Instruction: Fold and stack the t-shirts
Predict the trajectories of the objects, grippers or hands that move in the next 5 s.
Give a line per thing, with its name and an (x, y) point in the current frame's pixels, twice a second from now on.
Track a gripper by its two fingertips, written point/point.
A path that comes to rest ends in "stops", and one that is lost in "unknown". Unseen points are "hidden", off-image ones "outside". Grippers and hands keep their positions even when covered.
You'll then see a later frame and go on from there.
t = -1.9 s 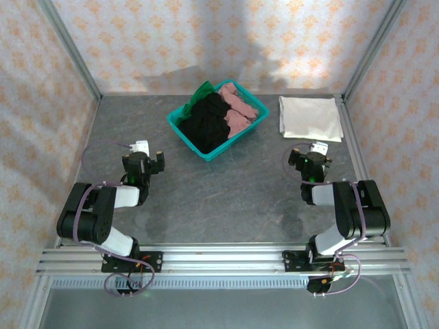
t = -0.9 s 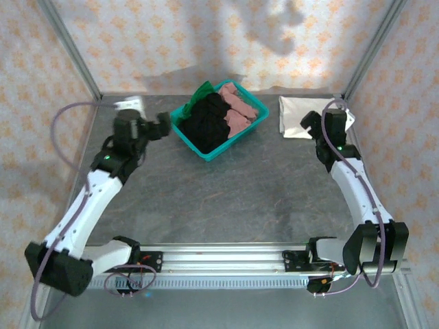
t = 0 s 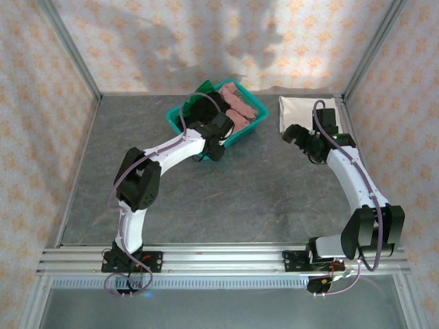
teal plastic laundry basket: (217, 119) (169, 115) (121, 111) (110, 111) stops
black t-shirt with blue star: (204, 121) (158, 118) (111, 114) (105, 115) (108, 116) (110, 112) (137, 100) (197, 114) (228, 154) (227, 153) (232, 148)
pink t-shirt: (236, 109) (184, 102) (132, 95) (122, 95) (121, 96) (121, 97) (119, 99) (114, 102) stops
green t-shirt: (195, 100) (145, 103) (95, 106) (85, 108) (84, 109) stops
robot's left gripper: (209, 148)/(215, 153) (161, 145)/(164, 146) (135, 134)/(138, 135) (121, 120)/(138, 122) (100, 111)/(112, 104) (108, 109)/(109, 108) (101, 71)/(102, 71) (161, 83)/(174, 78) (176, 144)/(192, 138) (205, 153)/(205, 153) (177, 134)/(177, 134)
robot's right gripper: (289, 137)/(309, 150) (290, 137)/(311, 150) (293, 136)/(314, 149) (296, 134)/(317, 148) (290, 133)/(309, 145) (288, 135)/(306, 146) (284, 133)/(300, 144) (282, 125)/(297, 135) (258, 157)/(274, 165) (240, 163)/(248, 164) (278, 133)/(278, 133)

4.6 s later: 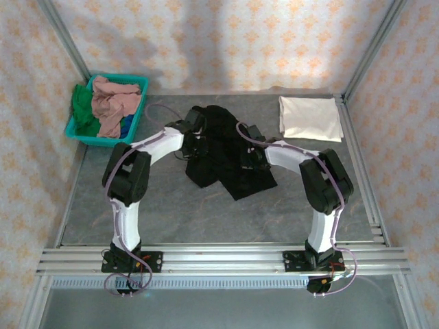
black t-shirt with blue star: (226, 153) (233, 147) (236, 153) (237, 154) (233, 155) (218, 157) (216, 158) (215, 158) (217, 147) (213, 163) (210, 186)
robot's left gripper: (201, 152)/(201, 152) (172, 135)/(172, 135) (155, 158)/(167, 152) (196, 153)/(213, 155) (208, 155)/(208, 155) (188, 141)/(188, 141) (168, 161)/(183, 158) (179, 195)/(191, 193) (175, 158)/(175, 158) (131, 90)/(132, 90) (144, 129)/(168, 125)
robot's right gripper: (247, 164)/(249, 165) (284, 127)/(284, 127) (263, 116)/(264, 117) (263, 127)/(282, 131) (252, 185)/(271, 187) (250, 193)/(259, 193) (233, 168)/(249, 167) (243, 175)/(249, 174) (267, 146)/(267, 146) (313, 96)/(313, 96) (287, 141)/(301, 143)

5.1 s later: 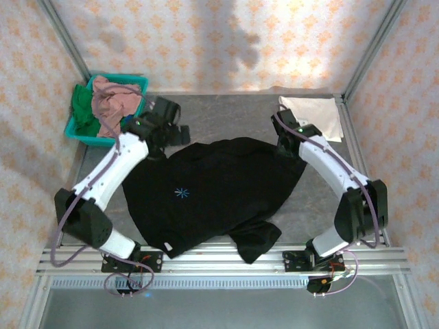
black t-shirt with blue star: (209, 191) (215, 175) (220, 159) (221, 156) (221, 156) (221, 156) (216, 151) (209, 144) (206, 137) (209, 125) (207, 86)
robot's left gripper: (157, 138)/(182, 135) (185, 161)/(194, 160) (209, 121)/(218, 120) (188, 125)/(205, 123) (198, 208)/(216, 208) (206, 218)/(225, 219) (207, 224)/(213, 225) (189, 189)/(189, 189) (130, 123)/(130, 123) (99, 35)/(99, 35) (96, 16)/(96, 16)
robot's right gripper: (287, 148)/(302, 150) (276, 161)/(290, 164) (258, 173)/(272, 176) (244, 175)/(258, 177) (307, 169)/(319, 177) (295, 162)/(304, 168) (296, 168)/(302, 170) (304, 163)/(304, 163) (314, 125)/(314, 125) (318, 56)/(318, 56) (337, 9)/(337, 9)

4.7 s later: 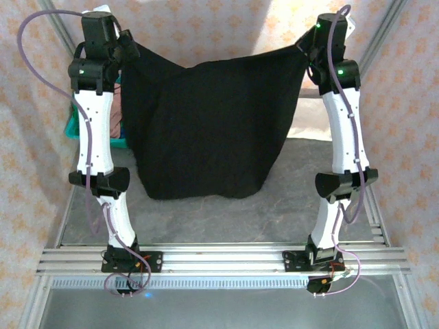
black t-shirt with blue star: (209, 120) (206, 63) (214, 127) (213, 154) (212, 161) stops
folded white t-shirt: (310, 119) (310, 119) (310, 119) (310, 119) (312, 119) (316, 119) stops
robot's left gripper: (121, 40)/(121, 40) (85, 9)/(85, 9) (146, 161)/(146, 161) (135, 187)/(135, 187) (128, 185)/(146, 176) (159, 162)/(176, 157) (166, 160)/(182, 156) stops
robot's right gripper: (314, 36)/(314, 36) (346, 20)/(346, 20) (298, 166)/(298, 166) (300, 157)/(306, 161) (300, 120)/(305, 123) (318, 126)/(323, 129) (305, 121)/(313, 126) (274, 133)/(287, 136) (273, 134)/(273, 134) (262, 121)/(276, 123) (268, 125)/(278, 127)

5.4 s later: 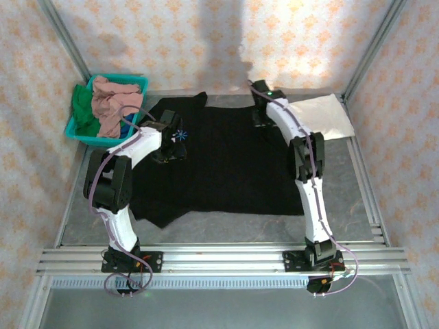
robot's left gripper: (168, 160)/(181, 157) (164, 161)/(178, 158) (164, 161)/(178, 158) (163, 161)/(177, 159) (162, 161)/(175, 159) (160, 163)/(173, 160) (158, 167)/(171, 165) (150, 183)/(163, 179) (147, 190)/(160, 184) (143, 189)/(158, 183) (131, 204)/(147, 194)
robot's right gripper: (265, 125)/(266, 125) (236, 156)/(245, 153) (263, 124)/(274, 126) (262, 132)/(266, 134) (272, 129)/(275, 129) (270, 129)/(278, 130) (276, 128)/(279, 129) (281, 121)/(284, 122) (275, 109)/(281, 113) (273, 112)/(282, 116) (287, 160)/(307, 171)

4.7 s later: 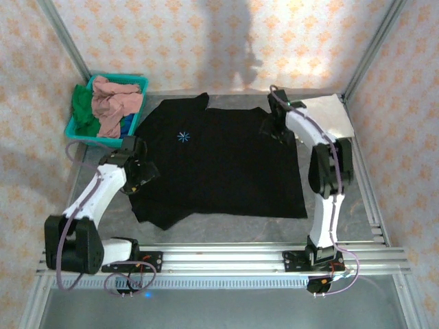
black t-shirt with blue star: (214, 162) (214, 162) (214, 162) (214, 162) (214, 162) (212, 161) (212, 156) (213, 153) (215, 150) stops
robot's left gripper: (135, 186)/(153, 176) (134, 225)/(147, 215) (151, 220)/(156, 215) (154, 225)/(162, 219) (158, 230)/(164, 227) (166, 208)/(166, 208) (173, 174)/(173, 174) (179, 149)/(191, 148) (146, 161)/(160, 158) (168, 153)/(179, 152) (176, 152)/(176, 152)
robot's right gripper: (266, 134)/(281, 140) (296, 189)/(314, 202) (296, 200)/(313, 214) (293, 200)/(312, 217) (294, 203)/(307, 218) (296, 205)/(298, 208) (296, 187)/(297, 188) (295, 172)/(297, 173) (298, 162)/(301, 163) (295, 162)/(309, 168) (299, 176)/(308, 182)

